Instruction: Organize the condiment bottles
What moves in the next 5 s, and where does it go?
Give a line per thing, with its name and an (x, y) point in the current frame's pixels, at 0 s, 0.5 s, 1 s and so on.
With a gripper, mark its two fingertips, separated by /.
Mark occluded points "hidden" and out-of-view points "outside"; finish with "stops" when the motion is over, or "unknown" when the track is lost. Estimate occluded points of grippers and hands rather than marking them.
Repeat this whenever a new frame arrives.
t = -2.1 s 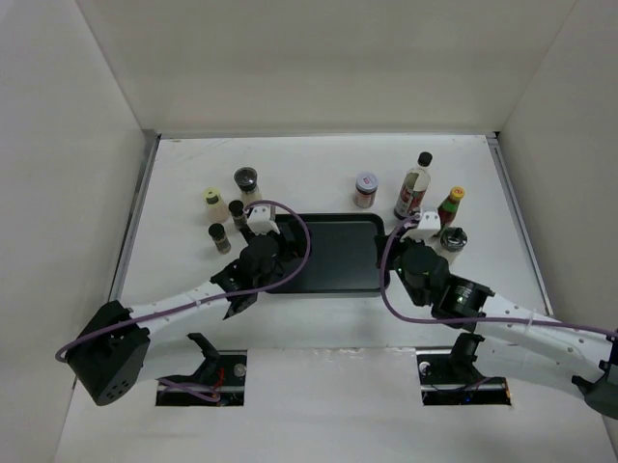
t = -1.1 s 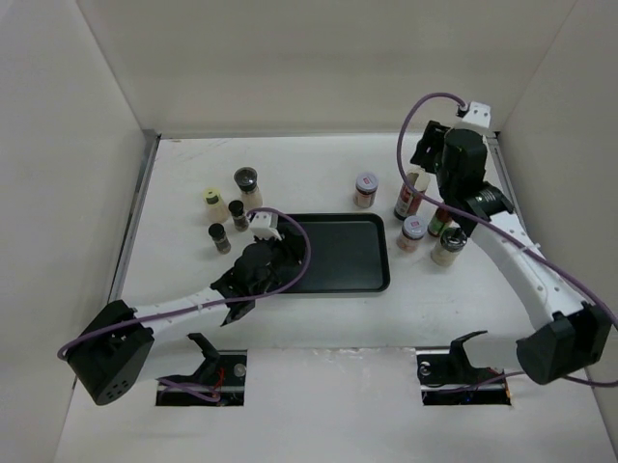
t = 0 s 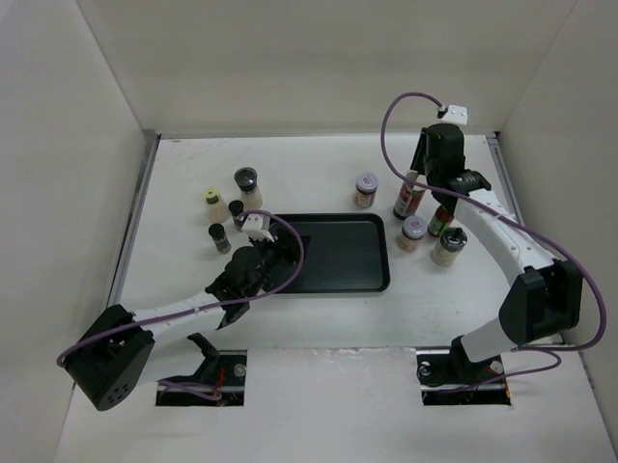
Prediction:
tall clear bottle with red label: (413, 187) (406, 178) (361, 202) (337, 208) (330, 208) stops
robot's left gripper: (289, 234)/(308, 235) (286, 234)/(305, 235) (274, 231)/(292, 230) stops
robot's right gripper: (420, 154)/(433, 156) (420, 144)/(433, 145) (360, 165)/(373, 163) (328, 180)/(340, 177) (323, 177)/(337, 174) (398, 153)/(402, 153) (413, 173)/(436, 178) (362, 177)/(390, 178) (353, 181)/(377, 181) (361, 182)/(381, 183) (361, 197)/(382, 198)

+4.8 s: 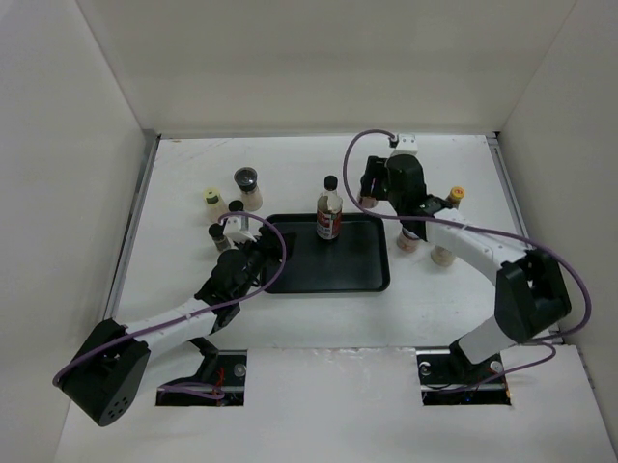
white-lidded sauce jar: (369, 191) (368, 211) (367, 224) (367, 224) (367, 224) (367, 224) (367, 224) (367, 224) (367, 224) (367, 224) hidden
green-labelled sauce bottle with yellow cap: (446, 212) (446, 212) (446, 212) (446, 212) (446, 212) (446, 212) (447, 213) (443, 207) (426, 187) (385, 205) (356, 226)
robot's right gripper: (363, 179)/(384, 180) (358, 212)/(379, 212) (357, 213)/(379, 213) (398, 177)/(402, 178) (446, 175)/(471, 184) (451, 185)/(469, 193) (453, 189)/(464, 194) (457, 184)/(469, 189) (438, 154)/(452, 158) (387, 168)/(402, 167) (352, 200)/(366, 199)

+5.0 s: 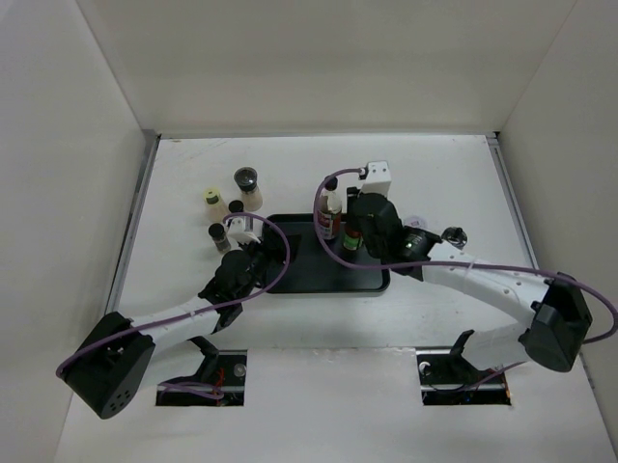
white-lidded sauce jar: (411, 233) (411, 233) (411, 233) (411, 233) (411, 233) (411, 233) (381, 246) (369, 250) stops
robot's right gripper: (350, 202)/(364, 200) (343, 209)/(356, 207) (376, 197)/(382, 198) (398, 220)/(426, 226) (401, 225)/(426, 230) (404, 222)/(426, 227) (374, 233)/(397, 233) (361, 242)/(383, 241) (382, 221)/(393, 222) (446, 220)/(475, 237) (441, 234)/(462, 245)

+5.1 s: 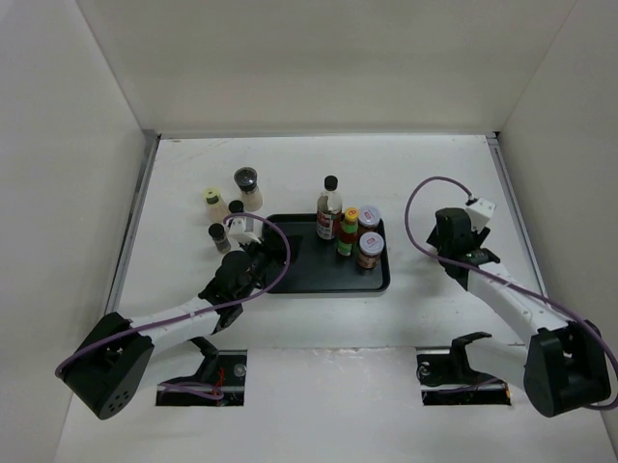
wide shaker jar with black lid: (449, 247) (420, 234) (350, 255) (337, 266) stops
salt grinder with dark top: (248, 188) (248, 188) (248, 188) (248, 188) (248, 188) (248, 188) hidden (248, 188) (248, 188) (248, 188) (266, 180)
robot's left gripper: (282, 237)/(301, 235) (282, 237)/(301, 235) (281, 236)/(300, 234) (280, 235)/(299, 234) (279, 235)/(298, 234) (268, 206)/(280, 204) (233, 182)/(263, 172) (232, 181)/(264, 175) (232, 180)/(261, 176) (235, 181)/(257, 178) (246, 162)/(271, 159)
robot's right gripper: (441, 233)/(462, 244) (413, 224)/(439, 228) (343, 247)/(367, 242) (326, 259)/(348, 253) (322, 257)/(352, 250) (370, 211)/(374, 211) (364, 227)/(391, 226) stops

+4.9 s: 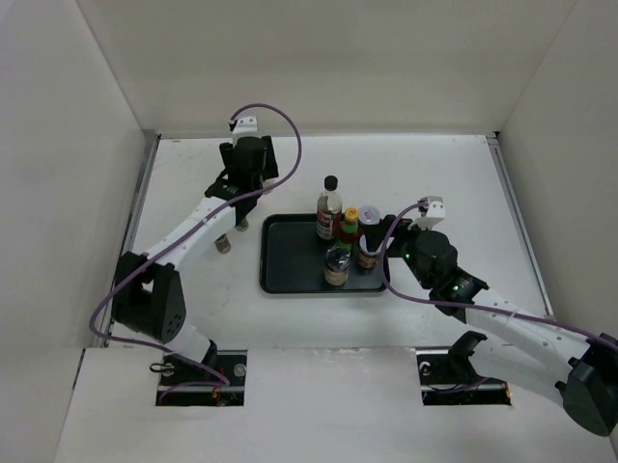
salt grinder with dark top: (261, 172) (292, 219) (299, 223) (299, 223) (299, 223) (299, 223) (299, 223) (299, 223) (299, 223) (304, 223) (306, 224)
robot's left gripper: (243, 164)/(267, 161) (275, 205)/(299, 207) (284, 212)/(307, 213) (280, 208)/(312, 210) (226, 191)/(255, 181) (196, 192)/(224, 178) (199, 202)/(221, 190) (202, 201)/(217, 194) (233, 173)/(251, 167) (268, 210)/(285, 208) (270, 223)/(287, 221)

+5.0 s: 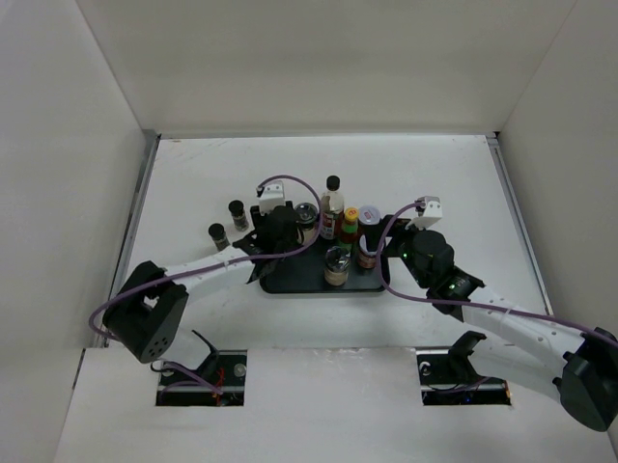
small black-capped spice bottle: (238, 215) hidden hidden hidden hidden hidden hidden hidden hidden (307, 252) (307, 252)
robot's left gripper: (270, 223)/(287, 221) (255, 212)/(285, 207) (223, 199)/(247, 190) (225, 207)/(244, 201) (229, 207)/(243, 203) (236, 192)/(252, 188) (263, 235)/(280, 235) (295, 243)/(311, 244) (296, 241)/(318, 243) (268, 217)/(299, 215) (208, 226)/(235, 214)

